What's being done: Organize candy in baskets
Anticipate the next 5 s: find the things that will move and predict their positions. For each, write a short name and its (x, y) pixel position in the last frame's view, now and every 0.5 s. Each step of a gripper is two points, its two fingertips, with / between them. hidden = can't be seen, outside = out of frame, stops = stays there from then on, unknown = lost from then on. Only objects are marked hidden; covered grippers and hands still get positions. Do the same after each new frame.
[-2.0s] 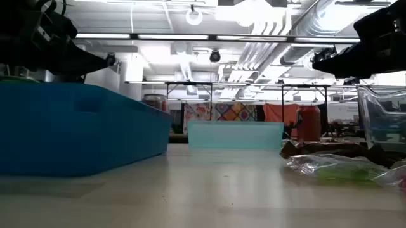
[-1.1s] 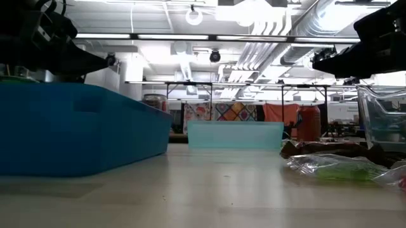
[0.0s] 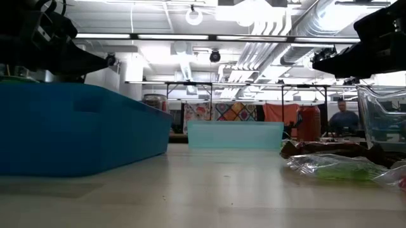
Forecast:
pale wrapped candy: (327, 141) (327, 141) (327, 141) (327, 141) (327, 141) (327, 141) (309, 125) (278, 97) (253, 93) hidden hidden
robot's right gripper: (314, 68)/(314, 68) (314, 68)/(314, 68) (313, 63)/(313, 63) (318, 15)/(318, 15) (284, 63)/(284, 63) (323, 130)/(338, 131) (328, 150)/(353, 149) (311, 128)/(313, 128) (243, 88)/(244, 89) (242, 102)/(253, 105) (306, 112)/(322, 114)

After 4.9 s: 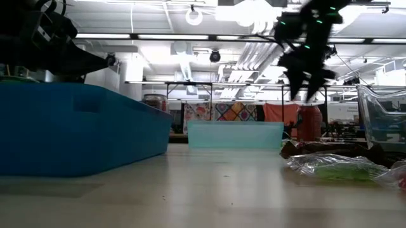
green wrapped candy: hidden hidden hidden (284, 92) (262, 99) (245, 127) (243, 143) stops
robot's right gripper: (294, 103)/(309, 105) (306, 135)/(322, 133) (312, 150)/(320, 148) (317, 118)/(317, 118) (253, 93)/(253, 94) (247, 98)/(256, 102) (289, 99)/(302, 102) (289, 116)/(304, 119) (292, 121)/(307, 121) (284, 125)/(296, 127) (283, 138)/(293, 140)

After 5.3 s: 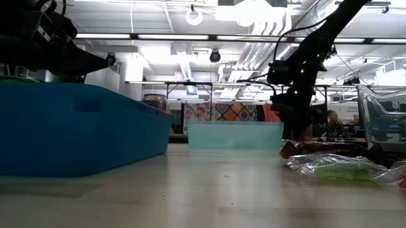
yellowish candy in clear wrapper: (289, 143) (276, 124) (263, 104) (252, 92) (244, 110) (236, 128) (230, 142) stops
robot's left gripper: (108, 65)/(108, 65) (108, 65)/(108, 65) (108, 65)/(108, 65) (108, 65)/(108, 65) (108, 65)/(108, 65) (110, 60)/(110, 60) (128, 9)/(128, 8) (128, 94)/(134, 91) (122, 131)/(133, 129) (122, 145)/(133, 143) (163, 95)/(163, 95)
robot's right gripper: (286, 139)/(296, 139) (290, 146)/(297, 145) (295, 125)/(295, 125) (250, 98)/(250, 98) (236, 81)/(244, 92) (238, 8)/(240, 32) (241, 9)/(246, 30) (245, 20)/(251, 40) (247, 27)/(254, 45) (247, 28)/(254, 45) (250, 12)/(255, 31)

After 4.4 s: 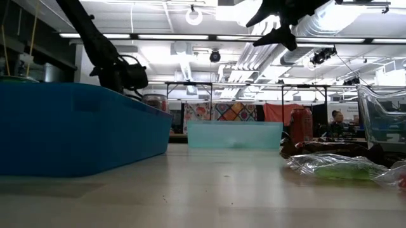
green wrapped candy: hidden hidden (216, 87) (216, 121) (214, 144) stops
small candy in clear wrapper: hidden hidden hidden hidden hidden hidden hidden (172, 73) (212, 91) (221, 145) (221, 145)
robot's left gripper: (122, 143)/(133, 142) (149, 113)/(149, 113) (207, 83)/(207, 83) (210, 91)/(216, 87) (138, 97)/(149, 96) (100, 133)/(115, 131) (100, 143)/(110, 142) (157, 81)/(157, 81) (216, 90)/(217, 90) (206, 91)/(215, 85) (166, 70)/(175, 63)
robot's right gripper: (247, 28)/(254, 45) (249, 19)/(255, 37) (253, 8)/(258, 26) (253, 8)/(258, 27) (253, 10)/(259, 28) (253, 13)/(260, 30) (253, 13)/(260, 30) (253, 14)/(260, 31) (251, 7)/(258, 25) (251, 6)/(257, 24) (256, 10)/(261, 29)

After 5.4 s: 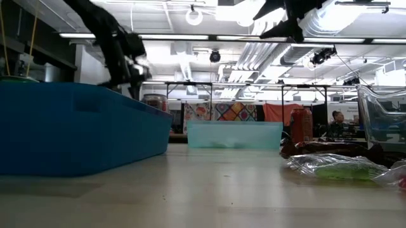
red wrapped candy: hidden hidden hidden (203, 77) (214, 106) hidden hidden hidden hidden hidden hidden
robot's left gripper: (127, 109)/(138, 106) (135, 132)/(144, 132) (132, 141)/(138, 141) (192, 79)/(192, 79) (214, 97)/(219, 95) (194, 70)/(204, 62) (150, 62)/(162, 52) (136, 47)/(143, 28) outside outside outside
robot's right gripper: (253, 21)/(260, 38) (249, 28)/(257, 45) (249, 30)/(258, 46) (248, 27)/(256, 43) stops

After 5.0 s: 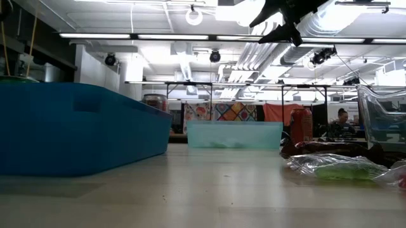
light green wrapped candy: hidden hidden (184, 65) (202, 101) (212, 144) stops
robot's left gripper: outside outside (134, 31)/(134, 31) (215, 98)/(215, 98) (214, 97)/(221, 93) (198, 54)/(203, 40) (98, 9)/outside outside outside outside outside
robot's right gripper: (250, 28)/(258, 43) (250, 28)/(259, 43) (249, 26)/(257, 41) (247, 20)/(254, 36) (247, 21)/(255, 36) (247, 19)/(254, 35) (246, 11)/(251, 29) outside/(249, 8) outside/(253, 1) outside/(258, 9) outside/(259, 12)

